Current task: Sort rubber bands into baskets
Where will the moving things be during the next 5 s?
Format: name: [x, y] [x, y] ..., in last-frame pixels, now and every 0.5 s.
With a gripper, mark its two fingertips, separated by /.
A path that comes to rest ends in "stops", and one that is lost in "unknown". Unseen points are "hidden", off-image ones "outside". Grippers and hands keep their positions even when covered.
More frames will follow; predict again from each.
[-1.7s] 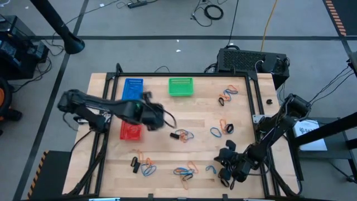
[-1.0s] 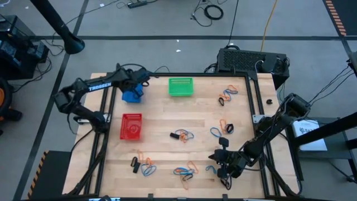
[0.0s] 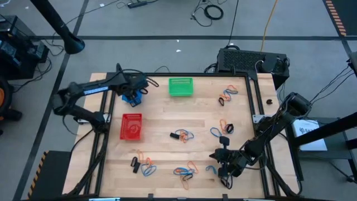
blue rubber band: [227, 95] [227, 95] hidden hidden [227, 95] [227, 94] [222, 96] [195, 126] [181, 144] [176, 149] [174, 148]
robot's left gripper: [129, 89]/[132, 93] [156, 105]/[156, 110] [159, 122]/[158, 128] [159, 122]/[158, 129] [159, 122]/[158, 128] [159, 122]/[158, 128] [159, 123]/[158, 129] [166, 126]/[165, 132] [174, 139]/[172, 146] [177, 145]/[174, 151] [177, 145]/[174, 152]
robot's right gripper: [210, 155]/[210, 155] [209, 138]/[209, 138] [222, 107]/[225, 106] [227, 90]/[230, 90] [223, 92]/[227, 92] [222, 87]/[222, 87] [222, 78]/[222, 78] [191, 123]/[191, 123] [181, 144]/[181, 144] [176, 149]/[176, 149] [176, 147]/[176, 147]

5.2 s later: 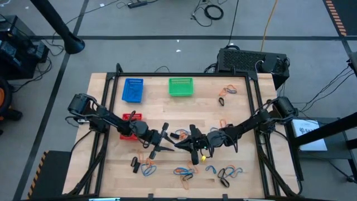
blue rubber band: [174, 147] [173, 146] hidden hidden hidden hidden hidden hidden [132, 92] stops
robot's left gripper: [177, 146]/[175, 151] [177, 145]/[177, 146] [173, 131]/[173, 131] [148, 94]/[148, 94] [133, 86]/[133, 86] [132, 88]/[133, 88] [131, 87]/[134, 89] [136, 91]/[140, 94] [162, 126]/[161, 132] [160, 167]/[158, 174] [158, 164]/[157, 170]
robot's right gripper: [175, 145]/[175, 145] [176, 146]/[176, 145] [180, 144]/[181, 139] [184, 143]/[184, 138] stops

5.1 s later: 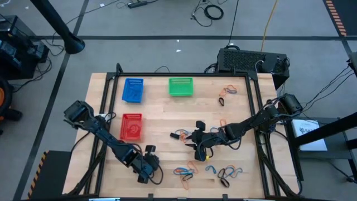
robot's left gripper: [158, 164]/[156, 170] [156, 166]/[155, 170] [158, 167]/[158, 168] [153, 151]/[153, 151] [133, 99]/[133, 99] [133, 83]/[133, 83] [129, 83]/[131, 85] [136, 90]/[138, 94] [164, 119]/[164, 125] [167, 155]/[164, 162] [168, 155]/[165, 161]
robot's right gripper: [185, 144]/[186, 139] [186, 144]/[186, 139] [186, 144]/[186, 139] [186, 144]/[187, 139] [185, 144]/[185, 139] [185, 144]/[185, 139] [187, 144]/[187, 138] [188, 144]/[188, 139] [201, 160]/[202, 155] [224, 180]/[225, 174] [229, 173]/[229, 167]

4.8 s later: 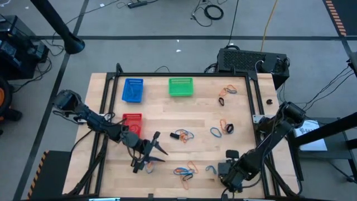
blue rubber band: hidden hidden hidden hidden [212, 167] [200, 156] [195, 152] [193, 149] [192, 148] hidden hidden
robot's left gripper: [168, 155]/[165, 162] [168, 155]/[165, 161] [168, 155]/[165, 161] [168, 155]/[165, 161] [178, 154]/[176, 161] [193, 146]/[192, 150] [193, 145]/[193, 149] [193, 147]/[192, 150] [192, 147]/[192, 147] [168, 116]/[168, 116] [136, 88]/[136, 88]
robot's right gripper: [228, 176]/[228, 170] [230, 171]/[229, 166] [227, 169]/[226, 166] [228, 170]/[228, 170] [215, 160]/[215, 160] [201, 152]/[201, 152] [196, 145]/[196, 145] [195, 143]/[195, 143] [194, 146]/[194, 144] [196, 154]/[196, 149] [193, 153]/[193, 149]

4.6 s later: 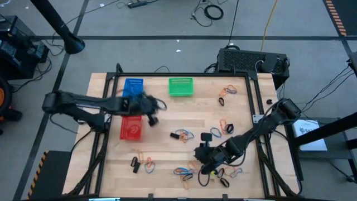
blue rubber band: [189, 135] [189, 135] [189, 135] [189, 135] [189, 135] [189, 135] [189, 135] [187, 135] [183, 135] [181, 135] [178, 133]
robot's left gripper: [159, 106]/[159, 106] [135, 89]/[135, 89] [133, 92]/[135, 93] [139, 98]/[142, 100] [173, 122]/[174, 126] [188, 128]/[188, 132] [190, 130]/[190, 134] [194, 132]/[194, 132] [184, 122]/[184, 122] [176, 133]/[176, 133] [176, 124]/[176, 124]

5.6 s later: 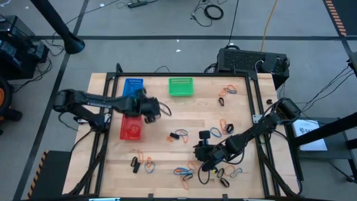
blue rubber band: [216, 132] [216, 132] [216, 132] [216, 132] hidden hidden hidden [205, 130] [197, 132] [193, 134] [193, 133]
robot's left gripper: [151, 101]/[151, 101] [136, 82]/[136, 82] [133, 82]/[135, 84] [137, 84]/[140, 87] [164, 112]/[164, 116] [165, 130]/[164, 135] [165, 128]/[164, 133] [168, 132]/[167, 136] [182, 133]/[183, 136] [188, 133]/[189, 137] [188, 129]/[189, 132]
robot's right gripper: [194, 152]/[193, 147] [194, 152]/[193, 147] [194, 152]/[193, 147] [197, 143]/[197, 139] [218, 121]/[220, 118] [214, 128]/[216, 125] [217, 132]/[218, 130] [205, 129]/[205, 129] [191, 131]/[191, 131] stops

